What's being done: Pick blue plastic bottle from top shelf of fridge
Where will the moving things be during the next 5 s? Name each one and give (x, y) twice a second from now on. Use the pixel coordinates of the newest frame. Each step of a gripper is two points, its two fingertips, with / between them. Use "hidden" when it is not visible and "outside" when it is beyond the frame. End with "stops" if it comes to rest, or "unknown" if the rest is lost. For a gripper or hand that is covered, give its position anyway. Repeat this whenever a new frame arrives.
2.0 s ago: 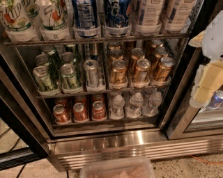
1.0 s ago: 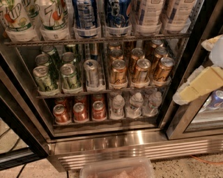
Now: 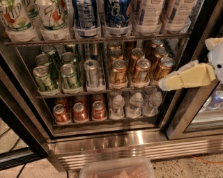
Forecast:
robot gripper with yellow fingers: (161, 84)/(206, 42) (152, 79)/(201, 38) (145, 72)/(197, 31) (143, 58)/(193, 21) (139, 56)/(193, 22) (129, 46)/(188, 15) (125, 37)/(183, 10) (125, 30)/(178, 6) (124, 30)/(176, 7) (128, 30)/(171, 11) (129, 29)/(167, 13)

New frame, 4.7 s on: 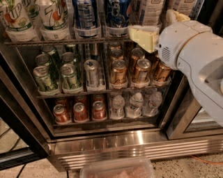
robot gripper with yellow fingers: (129, 30)/(169, 13) (129, 29)/(166, 12) (128, 28)/(164, 11) (131, 24)/(164, 10) (133, 21)/(163, 8) (132, 20)/(164, 6) (132, 22)/(164, 8) (134, 18)/(165, 4) (136, 14)/(166, 1) (136, 13)/(166, 0) (135, 11)/(166, 0)

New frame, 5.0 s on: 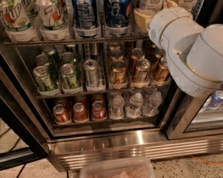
blue-labelled plastic tea bottle: (149, 10) (149, 10) (150, 11) (151, 11) (153, 12) (152, 7) (152, 4) (149, 9) (151, 11) (149, 15) (147, 20)
robot gripper with yellow fingers: (135, 11)/(166, 0) (135, 11)/(166, 0) (136, 11)/(166, 0) (137, 10)/(167, 0) (138, 9)/(169, 1) (136, 2)/(169, 0) (137, 0)/(171, 0) (133, 7)/(168, 0) (135, 10)/(170, 0) (133, 16)/(168, 5) (131, 24)/(165, 13)

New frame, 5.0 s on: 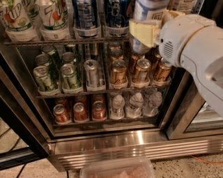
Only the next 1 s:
blue-labelled plastic tea bottle: (147, 20) (141, 30) (134, 39)
robot gripper with yellow fingers: (131, 24)/(165, 13) (126, 39)/(158, 24) (120, 53)/(151, 35)

